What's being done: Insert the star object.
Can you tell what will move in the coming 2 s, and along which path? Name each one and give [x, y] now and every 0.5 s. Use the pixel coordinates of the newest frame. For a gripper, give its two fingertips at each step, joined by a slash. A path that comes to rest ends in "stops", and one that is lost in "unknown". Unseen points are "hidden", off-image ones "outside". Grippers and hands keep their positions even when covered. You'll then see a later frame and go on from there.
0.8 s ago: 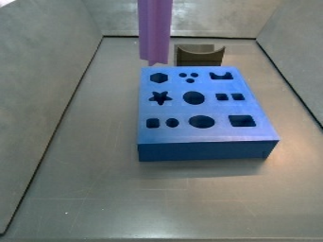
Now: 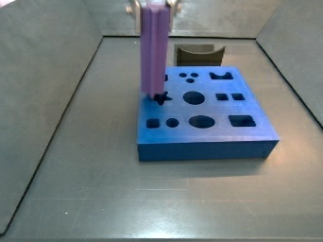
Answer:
purple star peg: [154, 52] [162, 56] [165, 59] [164, 67] [165, 78]
robot gripper: [138, 33]/[170, 31] [147, 38]/[179, 36] [150, 41]/[182, 39] [149, 50]/[180, 48] [151, 63]/[181, 61]

